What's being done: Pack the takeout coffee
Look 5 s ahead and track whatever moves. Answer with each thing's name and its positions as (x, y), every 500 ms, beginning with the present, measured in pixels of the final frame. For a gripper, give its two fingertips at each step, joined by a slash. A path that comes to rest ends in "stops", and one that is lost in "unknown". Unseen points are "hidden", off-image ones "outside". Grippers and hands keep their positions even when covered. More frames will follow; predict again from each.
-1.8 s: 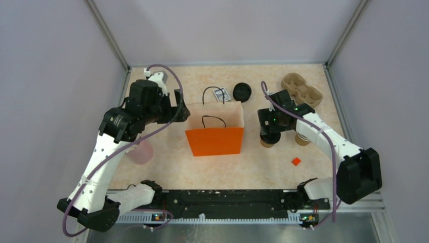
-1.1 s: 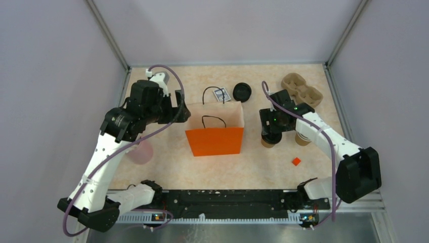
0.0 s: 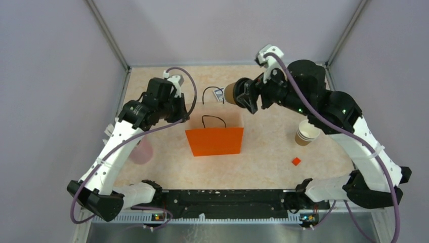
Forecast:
orange paper bag: (214, 128) (217, 126) (218, 127) (219, 136) (219, 140) (219, 140) (223, 136) (220, 136) stops
brown coffee cup with black lid: (237, 93) (222, 103) (211, 134) hidden hidden hidden hidden hidden hidden hidden hidden
robot's left gripper: (187, 117)/(189, 117) (191, 112)/(191, 112) (192, 116)/(192, 116) (187, 125)/(197, 129) (183, 133)/(197, 137) (182, 135)/(193, 139) (196, 127)/(196, 127) (192, 132)/(193, 133) (187, 137)/(196, 141) (193, 139)/(193, 139) (194, 140)/(194, 140)
robot's right gripper: (239, 96)/(253, 84) (223, 111)/(233, 93) (215, 136)/(220, 117) (220, 151)/(224, 133) (222, 155)/(225, 137) (225, 156)/(229, 139) (220, 145)/(225, 128) (218, 141)/(223, 124) (218, 142)/(223, 126) (215, 144)/(219, 128) (226, 145)/(228, 129)

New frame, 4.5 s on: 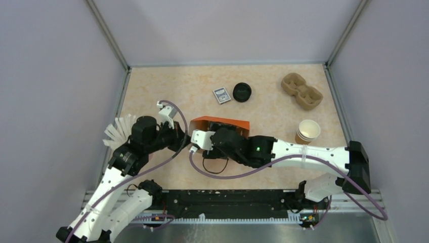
robot's left gripper: (193, 139)/(193, 139) (194, 140)/(194, 140) (195, 145)/(195, 145) (197, 145)/(197, 145) (198, 145)/(198, 145) stops
robot's right gripper: (215, 144)/(219, 127) (226, 145)/(228, 130) (230, 147)/(232, 131) (234, 145)/(235, 130) (236, 145)/(237, 129) (236, 145)/(237, 130) (237, 144)/(236, 129) (239, 144)/(237, 129) (239, 142)/(238, 127) stops

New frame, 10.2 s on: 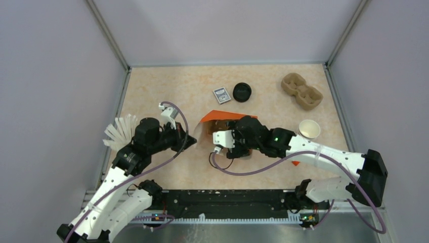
orange paper bag: (226, 133) (225, 132) (224, 132) (224, 132) (225, 130) (224, 130) (224, 131) (225, 130) (226, 125) (225, 122) (224, 120)
robot's left gripper: (196, 139)/(196, 139) (196, 139)/(196, 139) (196, 139)/(196, 139) (196, 139)/(196, 139) (196, 139)/(196, 139) (196, 139)/(196, 139) (196, 139)/(196, 139) (197, 139)/(197, 139) (200, 130)/(200, 130) (201, 127)/(201, 127) (201, 123)/(201, 123)
robot's right gripper: (235, 146)/(235, 127) (233, 140)/(233, 129) (227, 137)/(226, 132) (234, 133)/(234, 130) (238, 131)/(238, 128) (238, 131)/(239, 128) (236, 129)/(237, 126) (235, 129)/(235, 126) (229, 125)/(230, 120) (227, 117)/(229, 111) (223, 107)/(226, 101)

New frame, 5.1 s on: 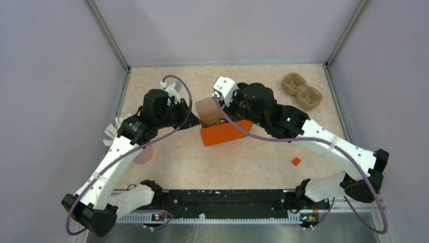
white wrapped straw: (127, 134) hidden (127, 134) hidden hidden hidden hidden (131, 132) (131, 128) (137, 110) (182, 72)
robot's left gripper: (200, 121)/(201, 121) (198, 109)/(205, 107) (170, 91)/(191, 87) (131, 127)/(154, 116) (138, 131)/(152, 126) (140, 132)/(144, 130) (140, 122)/(140, 122) (138, 119)/(138, 119) (136, 113)/(136, 113) (140, 99)/(140, 99) (169, 72)/(169, 72)
robot's right gripper: (222, 104)/(226, 98) (223, 96)/(228, 89) (213, 89)/(233, 75) (219, 96)/(239, 84) (232, 97)/(253, 83) (234, 97)/(254, 82) (234, 98)/(255, 83) (233, 98)/(253, 82) (233, 93)/(253, 78) (235, 88)/(257, 74) (235, 87)/(257, 73)

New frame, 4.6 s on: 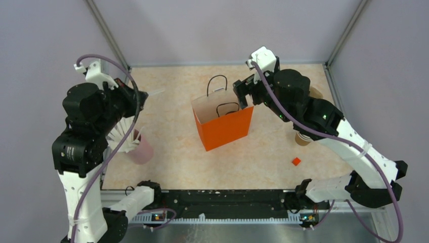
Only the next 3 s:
white wrapped straw: (147, 95) (195, 63) (208, 88) (214, 105) (215, 117) stops
robot's left gripper: (147, 92)/(147, 92) (173, 67)/(173, 67) (188, 88)/(188, 88) (195, 104)/(195, 104) (198, 102)/(206, 99) (178, 82)/(194, 82) (163, 93)/(181, 95)
robot's right gripper: (235, 88)/(257, 73) (236, 87)/(258, 74) (257, 75)/(282, 66) (249, 79)/(273, 69) (242, 92)/(265, 85) (242, 79)/(268, 77) (245, 87)/(269, 90)

